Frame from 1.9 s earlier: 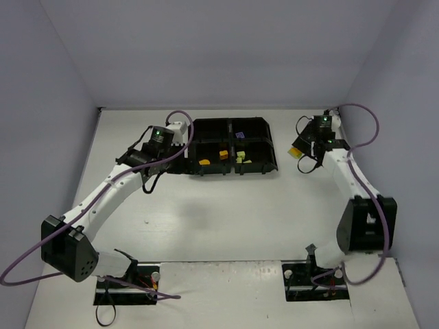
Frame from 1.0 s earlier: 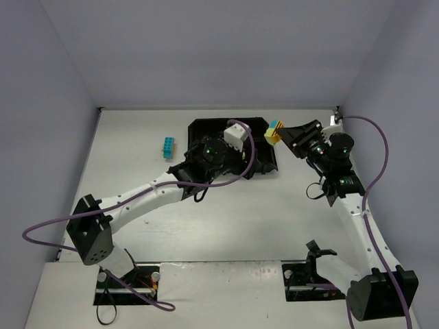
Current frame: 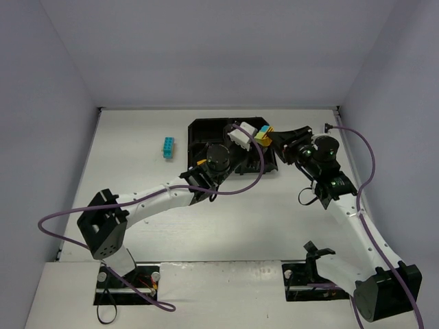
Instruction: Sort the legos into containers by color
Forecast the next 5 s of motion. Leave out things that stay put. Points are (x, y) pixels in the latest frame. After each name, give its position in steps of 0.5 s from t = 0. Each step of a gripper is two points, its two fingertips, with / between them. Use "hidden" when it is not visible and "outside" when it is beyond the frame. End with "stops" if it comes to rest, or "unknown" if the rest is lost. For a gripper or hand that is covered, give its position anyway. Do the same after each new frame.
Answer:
orange lego with black stripes: (265, 137) (265, 139) (262, 144) (261, 154) (258, 161) (248, 160) (238, 163) (237, 165) (243, 165) (252, 156) (252, 155)
small teal lego: (265, 129) (263, 130) (262, 135) (261, 146) (254, 155) (239, 157) (230, 160) (229, 160) (222, 158) (214, 126) hidden
lime square lego: (260, 136) (259, 137) (257, 140) hidden hidden (257, 156) hidden hidden (257, 156) hidden hidden
robot's left gripper: (248, 136)/(266, 147) (250, 140)/(263, 147) (245, 145)/(256, 152) (232, 146)/(243, 151) (215, 155)/(234, 163) (216, 147)/(230, 159) (226, 158)/(233, 174) (231, 165)/(233, 169) (224, 161)/(225, 165) (210, 129)/(215, 131) (200, 129)/(209, 132)
robot's right gripper: (268, 134)/(270, 140) (266, 135)/(268, 141) (263, 141)/(265, 148) (262, 152)/(265, 157) (258, 161)/(263, 163) (246, 161)/(249, 157) (239, 168)/(239, 162) (238, 168)/(238, 162) (246, 168)/(246, 162) (253, 159)/(256, 154) (253, 158)/(257, 154)

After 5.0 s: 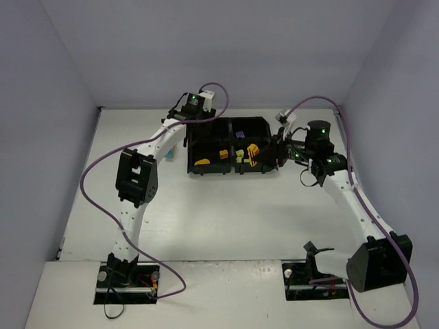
orange lego with black stripes: (252, 155) (225, 151) (215, 152) (214, 159) stops
long teal lego: (168, 145) (168, 145) (168, 145) (168, 145) (170, 141) (174, 129) (187, 133) (197, 136) (200, 135) (203, 136) (208, 137)
teal square lego: (167, 155) (167, 155) (167, 155) (167, 155) (169, 151) (174, 141) (188, 145) (198, 149) (202, 148) (205, 148) (211, 150)
light purple lego: hidden hidden hidden hidden hidden (179, 120) (195, 125) (208, 128) (211, 127) (212, 127) (216, 129)
lime curved lego: hidden hidden hidden hidden hidden (178, 130) (193, 136) (204, 139) (208, 139) (211, 138) (215, 140)
long orange lego: (171, 149) (171, 149) (171, 149) (171, 149) (174, 145) (180, 134) (197, 138) (209, 142) (213, 141) (216, 139) (221, 143)
robot's left gripper: (200, 129)/(209, 132) (179, 119)/(199, 121) (145, 142)/(167, 140) (155, 141)/(174, 139) (165, 147)/(174, 147) (168, 144)/(173, 144) (185, 125)/(189, 126) (199, 133)/(201, 136) (203, 135)/(205, 139) (201, 132)/(204, 133) (210, 141)/(213, 140)
robot's right gripper: (253, 158)/(257, 154) (226, 153)/(230, 149) (214, 151)/(222, 145) (220, 149)/(232, 141) (233, 157)/(246, 148) (233, 160)/(245, 152) (218, 152)/(227, 139) (214, 152)/(219, 135) (212, 149)/(216, 136) (217, 153)/(228, 131) (210, 158)/(221, 130)

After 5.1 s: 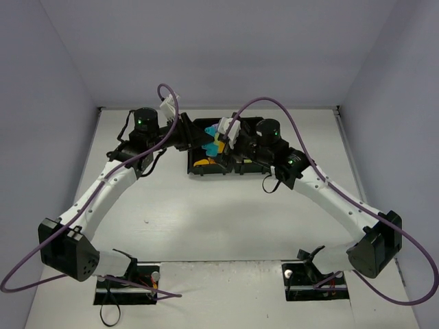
long teal lego: (209, 138) (210, 140) (210, 148) (212, 154) (213, 157) (214, 157) (215, 159) (215, 159) (216, 160) (216, 161) (213, 155)
teal square lego: (212, 151) (213, 152) (211, 160) (212, 166) (213, 168) (213, 167) (214, 169) (214, 170) (215, 171) (219, 175) (228, 174)
light purple lego: (217, 130) (218, 131) (224, 140) (226, 147) (228, 151) (228, 151) (229, 154) (228, 154) (229, 155) (232, 160) (241, 162)
lime curved lego: (216, 141) (217, 143) (218, 152) (220, 159) (220, 162) (221, 162) (222, 164) (222, 164) (223, 165) (226, 170) (234, 169)
long orange lego: (222, 143) (222, 146) (223, 154) (224, 161) (225, 164) (226, 163) (226, 165) (226, 165) (227, 167) (231, 172) (239, 173)
robot's left gripper: (210, 141)/(214, 140) (210, 142)/(214, 141) (214, 148)/(216, 151) (216, 153)/(217, 158) (216, 155)/(217, 160) (217, 155)/(218, 160) (218, 157)/(219, 162) (218, 155)/(219, 166) (218, 157)/(219, 163) (219, 161)/(220, 166) (214, 154)/(216, 159)
robot's right gripper: (210, 158)/(221, 129) (213, 161)/(225, 135) (222, 165)/(231, 140) (219, 167)/(222, 149) (220, 166)/(222, 153) (224, 167)/(227, 156) (225, 167)/(226, 160) (225, 167)/(226, 160) (225, 168)/(226, 161) (229, 173)/(230, 166) (237, 177)/(239, 172)

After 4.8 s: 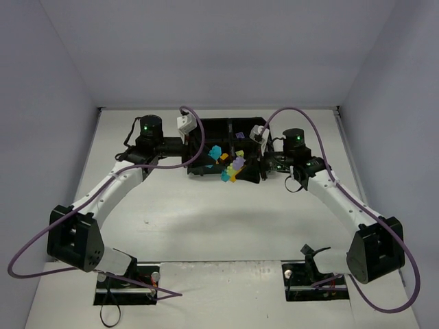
long teal lego: (213, 156) (213, 152) (210, 135) (209, 130) (209, 130) (209, 130) (212, 131) (215, 134) stops
teal square lego: (226, 175) (231, 172) (236, 167) (238, 167) (238, 169) (238, 169) (238, 169) (238, 170) (234, 169) (228, 162) (227, 155)
light purple lego: (238, 163) (245, 160) (251, 156) (252, 156) (252, 158) (252, 158) (252, 158) (252, 159) (248, 158) (244, 149) (244, 141)
lime curved lego: (231, 170) (237, 167) (242, 162) (244, 162) (244, 164) (244, 164) (245, 164) (244, 166) (240, 164) (235, 156) (235, 149)
long orange lego: (237, 174) (243, 171) (248, 166) (250, 167) (250, 168) (250, 168) (250, 169) (250, 170) (246, 169) (241, 161) (240, 154)
robot's left gripper: (215, 155)/(216, 160) (212, 151)/(215, 155) (208, 126)/(211, 130) (206, 130)/(209, 133) (206, 130)/(209, 133) (206, 129)/(209, 132) (206, 128)/(210, 132) (205, 127)/(212, 133) (207, 133)/(211, 141) (210, 162)/(218, 175) (211, 145)/(224, 158)
robot's right gripper: (235, 176)/(237, 170) (242, 172)/(245, 166) (247, 167)/(250, 162) (248, 169)/(252, 163) (248, 170)/(252, 164) (248, 170)/(252, 164) (248, 171)/(252, 165) (248, 171)/(252, 166) (244, 170)/(247, 164) (240, 164)/(242, 158) (239, 155)/(241, 151)

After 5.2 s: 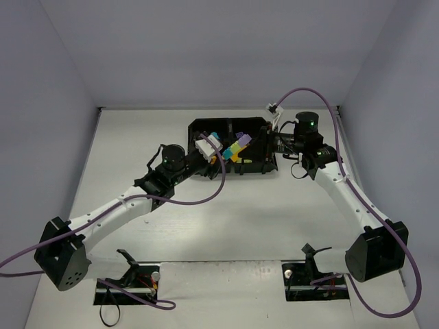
teal square lego: (228, 154) (227, 154) (228, 152) hidden hidden hidden hidden hidden hidden (205, 136) (205, 136)
light purple lego: (244, 141) (244, 141) (244, 141) (245, 147) (251, 149) (253, 152) (249, 154) (241, 161) (233, 168) stops
lime curved lego: (235, 148) (235, 148) (236, 148) (236, 154) (242, 155) (244, 159) (241, 161) (234, 170) (227, 178) (224, 181) (224, 181)
long orange lego: (239, 154) (239, 154) (239, 153) (241, 160) (246, 161) (249, 164) (245, 166) (240, 173) (232, 180) (230, 183) (229, 184)
robot's left gripper: (214, 145)/(227, 158) (220, 143)/(231, 158) (225, 146)/(230, 153) (223, 144)/(226, 148) (206, 122)/(210, 125) (207, 121)/(214, 124) (210, 125)/(221, 131) (220, 139)/(224, 151) (227, 161)/(228, 173) (230, 166)/(230, 179) (232, 168)/(232, 175)
robot's right gripper: (238, 154)/(241, 151) (239, 154)/(242, 151) (239, 154)/(242, 151) (240, 160)/(243, 158) (246, 163)/(250, 160) (248, 165)/(252, 161) (245, 168)/(248, 163) (236, 177)/(237, 171) (229, 184)/(230, 177) stops

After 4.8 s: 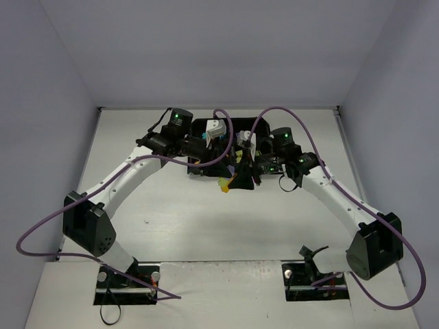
light purple lego: (230, 170) (230, 169) (227, 163) (237, 128) hidden hidden hidden hidden hidden hidden hidden
lime curved lego: (224, 181) (224, 181) (229, 188) (243, 174) (246, 175) (245, 169) (240, 166) (233, 167) (232, 167) (232, 166) (227, 161)
long orange lego: (229, 184) (230, 184) (234, 191) (246, 178) (249, 180) (249, 174) (244, 170) (238, 169) (237, 169) (237, 168) (243, 173)
robot's left gripper: (232, 167)/(232, 175) (232, 169)/(232, 174) (230, 161)/(230, 166) (237, 125)/(241, 128) (238, 121)/(245, 124) (223, 121)/(241, 124) (213, 138)/(227, 133) (224, 155)/(233, 151) (227, 168)/(234, 166) (230, 169)/(234, 168) (225, 166)/(229, 165)
robot's right gripper: (228, 186)/(228, 179) (229, 185)/(229, 178) (234, 194)/(235, 188) (245, 181)/(249, 176) (247, 182)/(251, 177) (248, 179)/(252, 174) (242, 173)/(245, 165) (235, 175)/(238, 167) (234, 173)/(237, 166) (234, 172)/(237, 165) (241, 180)/(244, 173)

